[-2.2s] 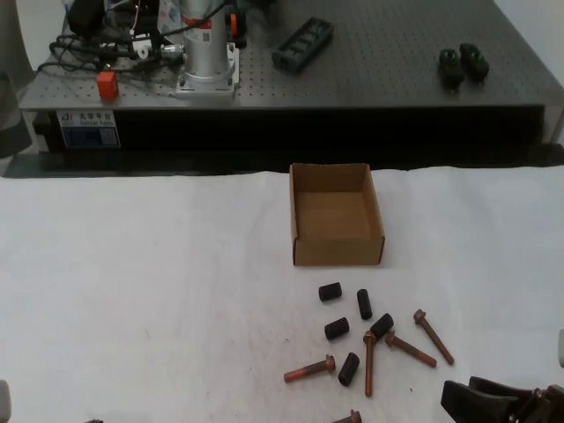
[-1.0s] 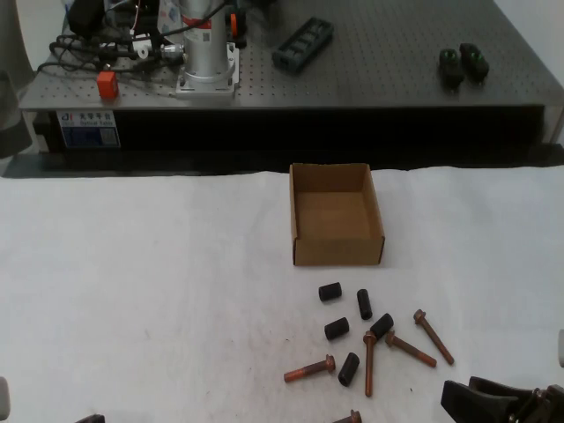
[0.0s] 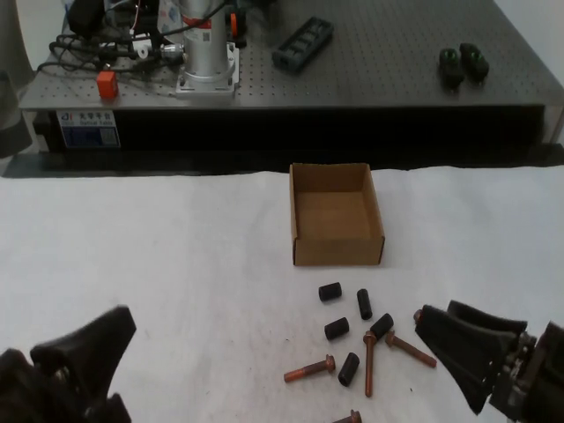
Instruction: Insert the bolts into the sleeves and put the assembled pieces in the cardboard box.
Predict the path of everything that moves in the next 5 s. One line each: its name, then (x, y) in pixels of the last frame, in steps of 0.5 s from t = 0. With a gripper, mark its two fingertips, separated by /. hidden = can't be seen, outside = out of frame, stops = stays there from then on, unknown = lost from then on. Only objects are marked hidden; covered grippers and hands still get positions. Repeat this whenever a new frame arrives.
copper bolt: (434, 336) hidden hidden (434, 336) (434, 336) (434, 336) (434, 336) (433, 332) (432, 328) (477, 308) (483, 309)
left gripper: (120, 310)/(130, 319) (152, 326)/(174, 334) (176, 353)/(201, 360) (194, 367)/(219, 374) (202, 365)/(226, 373) (204, 367)/(227, 375) (204, 367)/(227, 375) (234, 343)/(252, 353) (264, 319)/(276, 331) (337, 343)/(354, 355) (341, 363)/(358, 377)
right gripper: (420, 316)/(450, 308) (406, 297)/(439, 290) (387, 271)/(421, 265) (391, 276)/(420, 276) (410, 323)/(431, 319) (417, 341)/(435, 329) (424, 341)/(441, 329) (423, 334)/(439, 325) (423, 328)/(436, 321) (468, 301)/(482, 297) (473, 299)/(488, 296)

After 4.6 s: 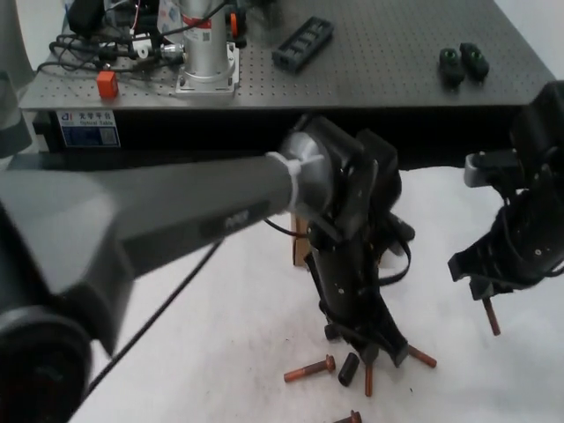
copper bolt: (486, 304) (482, 310) (445, 268) (428, 145) (402, 161) (376, 178) (373, 199) (352, 241) (349, 210) (347, 178) (342, 221)
black sleeve: (349, 368) (347, 368) (345, 368) (341, 252) (351, 251) (360, 250) (362, 251) (354, 234) (351, 201) (347, 169) (342, 218)
left gripper: (352, 347)/(369, 360) (338, 367)/(355, 382) (338, 369)/(351, 379) (337, 244)/(352, 258) (348, 244)/(362, 260) (359, 244)/(373, 261) (360, 247)/(374, 263) (351, 228)/(366, 242) (345, 200)/(359, 208) (340, 173)/(352, 174) (330, 216)/(348, 218)
right gripper: (477, 295)/(492, 292) (471, 300)/(487, 297) (437, 256)/(452, 250) (426, 130)/(440, 124) (399, 145)/(414, 137) (373, 160)/(388, 149) (370, 181)/(384, 169) (367, 197)/(379, 181) (431, 178)/(445, 163) (495, 160)/(510, 145) (499, 159)/(514, 144)

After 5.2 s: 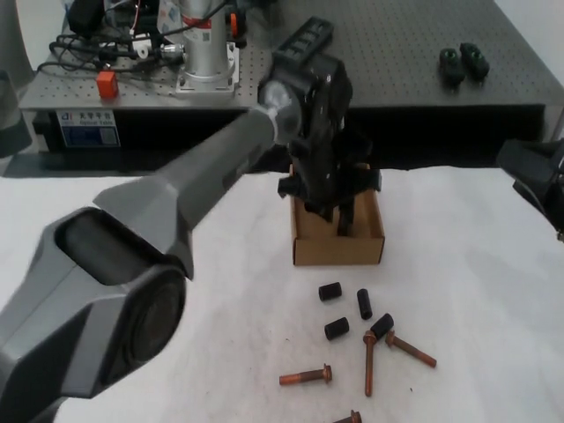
copper bolt: (410, 349) (410, 349) (410, 349) (410, 349) (410, 357) (407, 355) (434, 278) (490, 229) (505, 207) (501, 192) (496, 179)
black sleeve: (337, 329) (337, 329) (337, 329) (337, 329) (337, 329) (337, 329) (337, 329) (337, 329) (337, 329) (337, 324) (338, 312)
left gripper: (327, 219)/(348, 220) outside outside outside outside outside (239, 244)/(250, 255) (307, 282)/(319, 294) (335, 298)/(347, 313) (334, 317)/(343, 332) (334, 308)/(342, 321)
right gripper: (499, 160)/(514, 145) (464, 216)/(478, 202) (411, 313)/(433, 309) (397, 361)/(416, 353) (398, 362)/(412, 352) (396, 352)/(410, 344) (424, 266)/(439, 261) (480, 215)/(496, 210) (495, 193)/(512, 187) (492, 178)/(509, 172) (488, 166)/(505, 160)

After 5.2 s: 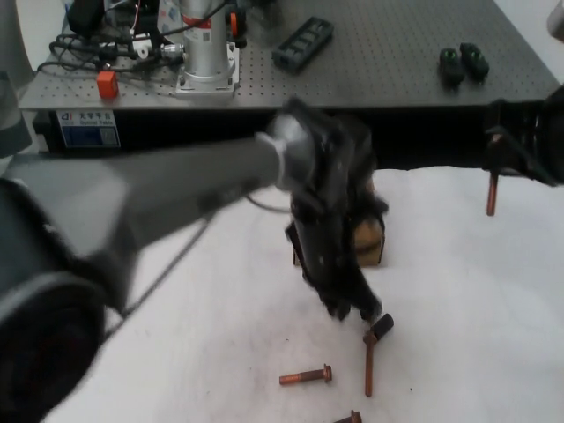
copper bolt: (494, 174) (408, 72) (371, 48) (354, 60) (358, 27) (360, 20) (356, 26) (344, 51) (331, 76) (327, 72) (327, 191)
black sleeve: (338, 308) (328, 202) (345, 179) (352, 133) (351, 123) (347, 103) (344, 83) (340, 62) (337, 41) (329, 57) (328, 183)
left gripper: (334, 304)/(342, 317) (323, 197)/(334, 211) (339, 173)/(352, 189) (347, 129)/(362, 142) (345, 119)/(360, 133) (342, 100)/(357, 114) (338, 81)/(354, 94) (334, 62)/(351, 75) (330, 42)/(347, 56) (322, 59)/(337, 63) (321, 186)/(335, 188)
right gripper: (486, 161)/(503, 155) (400, 55)/(418, 45) (364, 17)/(382, 8) (345, 26)/(365, 16) (353, 0)/(371, 0) (357, 0)/(375, 0) (364, 4)/(376, 0) (374, 15)/(372, 0) (384, 26)/(368, 0) outside outside

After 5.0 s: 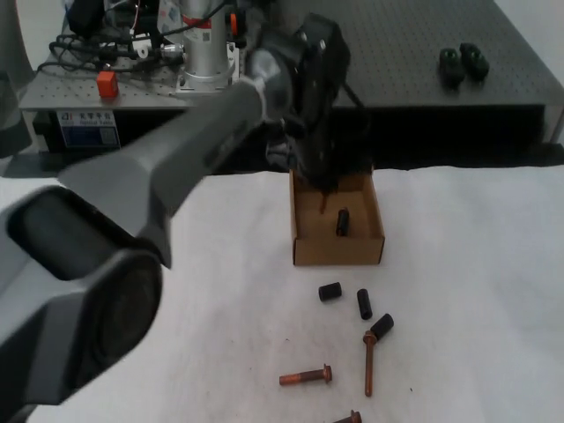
copper bolt: (327, 191) (327, 222) stops
black sleeve: (328, 183) (329, 219) stops
left gripper: (321, 186)/(335, 188) (321, 215)/(339, 219) (314, 94)/(330, 98) outside outside outside outside outside outside outside outside
right gripper: outside outside outside (486, 184)/(500, 170) (389, 313)/(413, 307) (444, 278)/(462, 263) (472, 287)/(486, 269) (465, 297)/(486, 286) (442, 302)/(470, 299) (388, 305)/(412, 303) (361, 342)/(382, 337)

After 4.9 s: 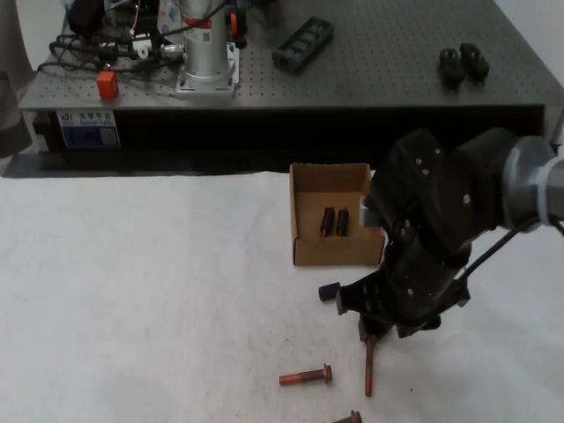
copper bolt: (369, 363) (370, 364) (372, 365) (376, 340) (404, 232) (471, 181) (537, 130) (562, 108) (562, 105) (556, 92) (537, 51)
black sleeve: (330, 292) (330, 292) (330, 292) (330, 292) (330, 292) (330, 292) (330, 292) (330, 293) (330, 294) (320, 287) (319, 199)
left gripper: outside outside outside outside (113, 256)/(124, 274) (203, 261)/(214, 276) (294, 265)/(305, 279) (328, 275)/(339, 289) (326, 287)/(335, 304) (316, 282)/(323, 298) (315, 196)/(324, 209)
right gripper: (363, 338)/(384, 334) (363, 353)/(382, 349) (367, 364)/(383, 363) (369, 345)/(384, 343) (397, 231)/(411, 229) (464, 176)/(475, 173) (530, 121)/(539, 116) (555, 97)/(562, 92) (554, 94)/(562, 89) (546, 81)/(562, 75) (526, 52)/(546, 45)

